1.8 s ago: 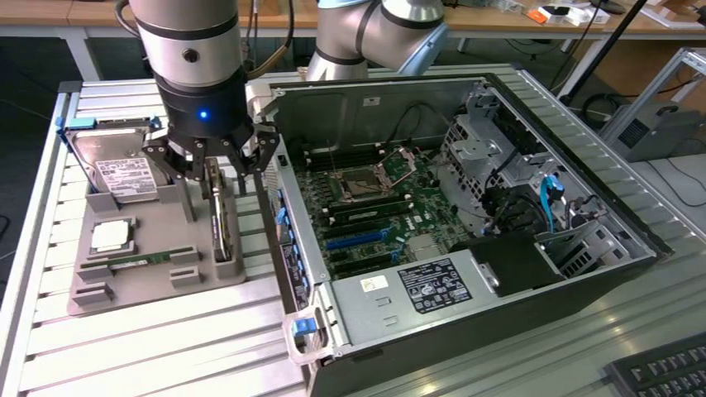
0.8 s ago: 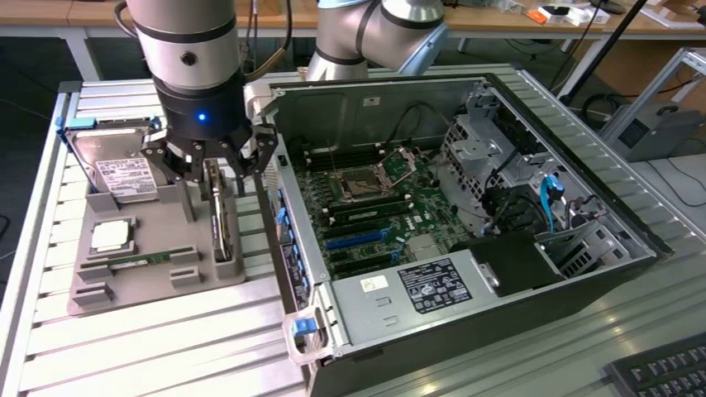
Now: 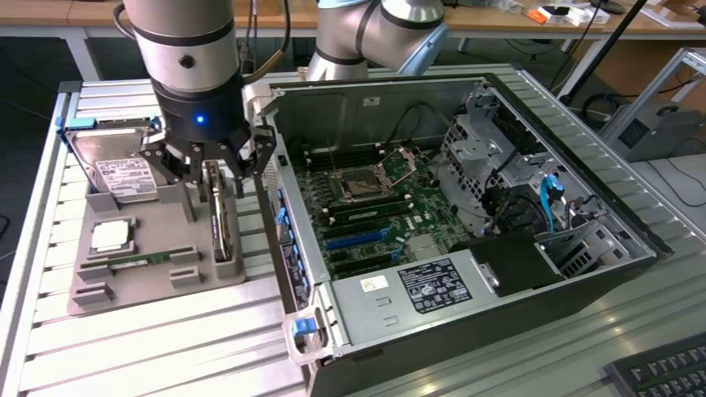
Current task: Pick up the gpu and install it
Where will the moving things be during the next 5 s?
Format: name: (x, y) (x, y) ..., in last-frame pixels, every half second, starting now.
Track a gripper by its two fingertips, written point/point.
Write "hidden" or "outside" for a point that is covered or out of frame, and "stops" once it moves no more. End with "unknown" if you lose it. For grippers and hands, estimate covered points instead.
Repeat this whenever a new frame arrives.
gripper: (238, 192)/(206, 196) (238, 193)/(205, 196) (237, 194)/(205, 197) (236, 195)/(204, 198) (235, 196)/(203, 199) (233, 197)/(201, 200) (232, 198)/(200, 201) (230, 199)/(198, 202) (229, 199)/(197, 203) (224, 200)/(192, 204) (227, 195)/(197, 198)

